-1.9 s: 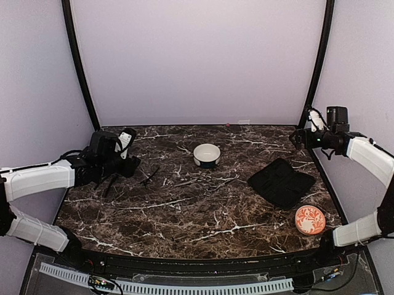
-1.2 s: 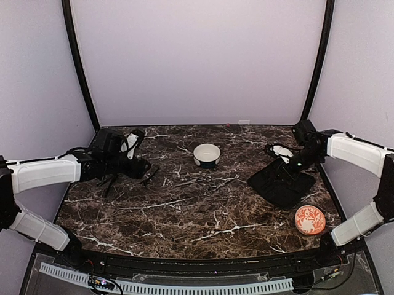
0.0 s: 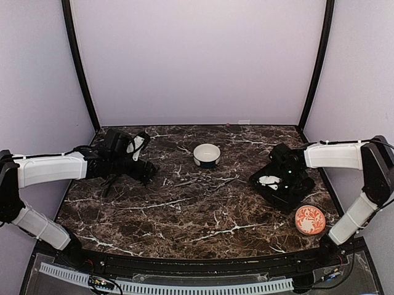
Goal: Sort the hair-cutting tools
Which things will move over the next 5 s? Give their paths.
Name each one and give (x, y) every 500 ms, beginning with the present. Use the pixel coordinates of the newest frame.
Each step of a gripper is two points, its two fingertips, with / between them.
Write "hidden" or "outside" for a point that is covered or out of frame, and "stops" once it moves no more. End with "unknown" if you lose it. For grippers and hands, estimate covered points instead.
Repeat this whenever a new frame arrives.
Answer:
black zippered tool case: (282, 185) (274, 190) (253, 198) (221, 218) (217, 221) (217, 221) (217, 221) (217, 221) (217, 221) (217, 221) (220, 225)
robot's left gripper: (139, 162)/(155, 170) (138, 162)/(154, 171) (131, 158)/(148, 167) (130, 160)/(146, 169) (161, 179)/(172, 185) (184, 192)/(193, 198) (196, 192)/(203, 197) (199, 190)/(205, 194) (200, 186)/(208, 194) (201, 197)/(204, 202) (217, 199)/(217, 200)
robot's right gripper: (274, 205)/(275, 204) (259, 204)/(259, 204) (237, 212)/(237, 212) (205, 236)/(205, 234) (234, 194)/(235, 189) (248, 193)/(250, 189) (248, 191)/(249, 187) (248, 190)/(250, 186) stops

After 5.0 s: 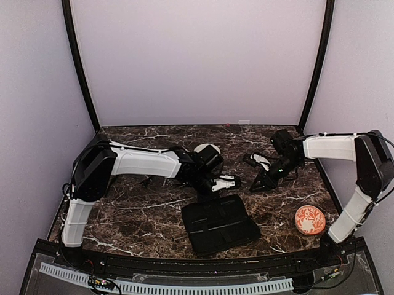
silver hair-cutting scissors: hidden hidden hidden hidden (221, 184) (221, 184) (221, 184) (221, 184) (219, 185) (206, 190) (186, 196)
robot's left gripper: (218, 200)/(218, 200) (221, 201)/(221, 201) (223, 202)/(223, 202) (226, 194)/(226, 197) (210, 166)/(213, 179) (212, 173)/(215, 179) (219, 173)/(226, 182) (224, 176)/(231, 185) (221, 183)/(225, 189) (203, 192)/(205, 196) (172, 203)/(173, 208)
robot's right gripper: (251, 190)/(253, 187) (253, 190)/(254, 187) (252, 191)/(254, 188) (252, 191)/(254, 188) (252, 191)/(254, 188) (252, 192)/(254, 188) (254, 188)/(255, 185) (257, 185)/(259, 182) stops

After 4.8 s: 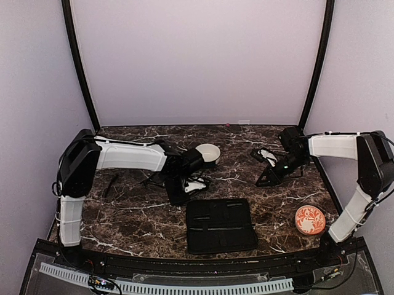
silver hair-cutting scissors: (187, 196) (184, 197) (183, 198) (182, 199) (179, 195) (184, 197) (186, 204) (189, 208) (195, 209) (202, 209) (206, 210)
robot's left gripper: (179, 201)/(180, 205) (172, 197)/(175, 204) (176, 200)/(179, 205) (173, 203)/(175, 204) (170, 197)/(171, 199) (179, 192)/(180, 194) (181, 206)/(181, 208) (182, 208)/(183, 210) (186, 210)/(187, 212) (195, 209)/(195, 211) (199, 211)/(199, 213)

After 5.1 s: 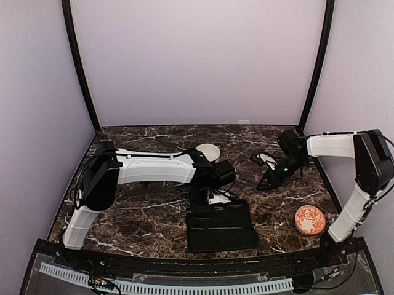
silver hair-cutting scissors: (206, 210) (206, 208) (202, 210) (202, 210) (202, 210) (202, 210) (204, 210) (206, 210) (206, 210) (210, 209) (214, 208)
robot's left gripper: (200, 210)/(200, 212) (205, 209)/(205, 211) (193, 208)/(195, 216) (178, 206)/(182, 214) (172, 209)/(179, 214) (178, 215)/(183, 216) (182, 215)/(186, 216) (184, 213)/(188, 214) (189, 211)/(192, 212) (195, 209)/(198, 210) (200, 208)/(203, 210)
robot's right gripper: (258, 189)/(260, 186) (258, 189)/(260, 186) (257, 190)/(259, 187) (256, 191)/(257, 189) (253, 198)/(254, 195) (252, 203)/(253, 200) stops

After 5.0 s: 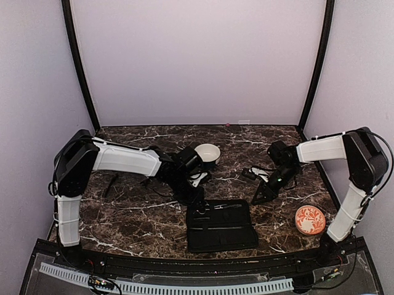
robot's left gripper: (200, 208)/(204, 209) (205, 208)/(209, 209) (205, 204)/(212, 207) (179, 173)/(192, 180) (168, 174)/(181, 179) (166, 175)/(179, 180) (166, 174)/(179, 179) (167, 175)/(178, 182) (178, 176)/(186, 184) (181, 173)/(186, 179) (189, 175)/(192, 181)
robot's right gripper: (253, 204)/(254, 201) (253, 204)/(254, 201) (253, 204)/(254, 201) (249, 199)/(250, 196) (232, 204)/(233, 201) (227, 200)/(228, 198) (227, 203)/(227, 200) (224, 201)/(224, 200) (222, 198)/(223, 194) (246, 195)/(248, 189) (247, 189)/(249, 184)

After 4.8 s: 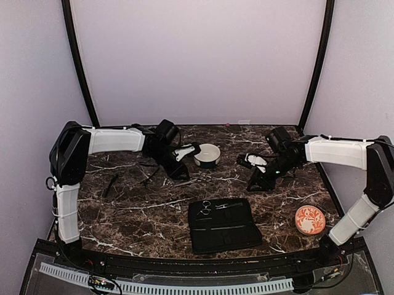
silver thinning scissors: (193, 181) (193, 181) (194, 182) (211, 183) (226, 184) (232, 185) stops
robot's left gripper: (185, 174)/(189, 179) (191, 180)/(195, 186) (192, 182)/(194, 184) (215, 187)/(215, 189) (230, 183)/(232, 189) (216, 159)/(222, 171) (150, 125)/(171, 133) (147, 124)/(170, 130) (149, 125)/(171, 131) stops
robot's right gripper: (248, 190)/(249, 184) (247, 189)/(249, 184) (247, 190)/(249, 185) (251, 188)/(253, 183) (261, 183)/(263, 179) (259, 165)/(261, 160) (239, 166)/(240, 156) (231, 184)/(231, 176) (231, 185)/(231, 178) (232, 186)/(232, 181) (233, 187)/(232, 183)

